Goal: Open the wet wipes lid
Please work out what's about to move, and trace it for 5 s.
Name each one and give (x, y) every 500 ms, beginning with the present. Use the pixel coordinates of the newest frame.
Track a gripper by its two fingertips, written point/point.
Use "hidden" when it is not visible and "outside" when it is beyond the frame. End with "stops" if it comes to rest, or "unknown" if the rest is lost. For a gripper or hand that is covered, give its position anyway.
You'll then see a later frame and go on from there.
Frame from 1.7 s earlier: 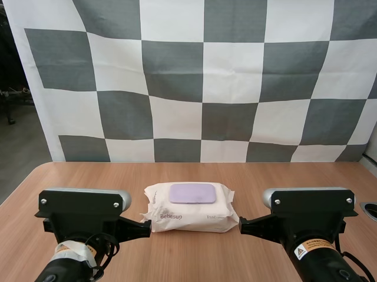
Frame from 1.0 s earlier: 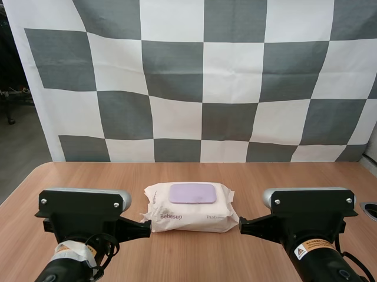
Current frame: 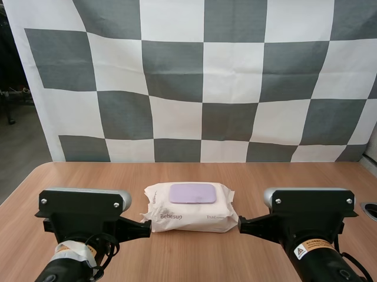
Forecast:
robot's left gripper: (117, 200)/(117, 200) (110, 169)/(110, 169) (86, 121)/(86, 121) (70, 54)/(70, 54) (76, 128)/(76, 128) (112, 191)/(112, 191) (135, 186)/(135, 186) (132, 206)/(144, 215) (141, 195)/(154, 205) (148, 200)/(162, 211) (152, 201)/(165, 212)
robot's right gripper: (274, 200)/(274, 200) (280, 177)/(280, 177) (297, 133)/(297, 133) (293, 54)/(293, 54) (288, 111)/(288, 111) (258, 169)/(258, 169) (254, 177)/(254, 177) stops

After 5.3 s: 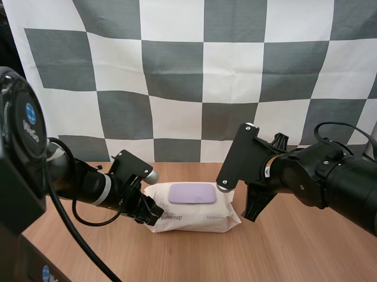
wet wipes pack with purple lid: (190, 207) (190, 208) (196, 209) (197, 210) (197, 210) (197, 210) (197, 210) (197, 210) (197, 209) (194, 202) (192, 206)
robot's left gripper: (149, 202)/(162, 213) (155, 209)/(162, 215) (169, 215)/(169, 216) (169, 219)/(170, 219) (169, 219)/(170, 219) (169, 219)/(170, 219) (169, 219)/(170, 219) (169, 219)/(170, 219) (168, 218)/(169, 219) (168, 219)/(168, 219) (167, 222)/(167, 222)
robot's right gripper: (252, 177)/(253, 175) (252, 177)/(252, 175) (230, 189)/(231, 183) (214, 207)/(215, 188) (203, 205)/(204, 186) (205, 206)/(206, 189) (204, 209)/(205, 191) (202, 207)/(202, 195) (202, 199)/(202, 195) (196, 179)/(196, 176) (201, 166)/(201, 166)

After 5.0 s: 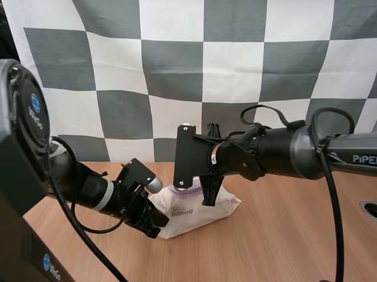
wet wipes pack with purple lid: (192, 206) (191, 206) (190, 206) (190, 206) (187, 205) (187, 205) (186, 207) (186, 207) (186, 207) (184, 206) (182, 204)
robot's left gripper: (167, 222)/(167, 222) (164, 220)/(164, 221) (165, 220)/(165, 220) (165, 220)/(165, 220) (165, 220)/(166, 221) (167, 222)/(167, 222) (162, 226)/(162, 226) (160, 226)/(160, 227) (158, 226)/(158, 226) (129, 174)/(146, 190) (125, 136)/(125, 136)
robot's right gripper: (201, 166)/(201, 166) (207, 168)/(207, 168) (226, 210)/(226, 210) (207, 192)/(207, 192) (201, 175)/(201, 175) (192, 167)/(192, 167) (187, 163)/(187, 163) (191, 162)/(191, 162) (190, 165)/(190, 165) (191, 146)/(198, 133) (234, 124)/(234, 124)

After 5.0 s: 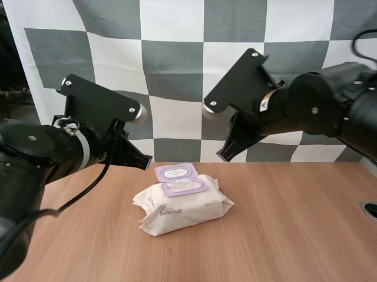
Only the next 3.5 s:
robot's left gripper: (125, 136)/(125, 136) (102, 141)/(102, 141) (107, 184)/(108, 184) (111, 197)/(111, 197) (113, 200)/(113, 200) stops
robot's right gripper: (234, 124)/(234, 124) (244, 149)/(244, 149) (268, 157)/(268, 157) (268, 186)/(268, 186) (268, 198)/(268, 198) (277, 198)/(277, 198) (281, 200)/(281, 200) (281, 200)/(281, 200)

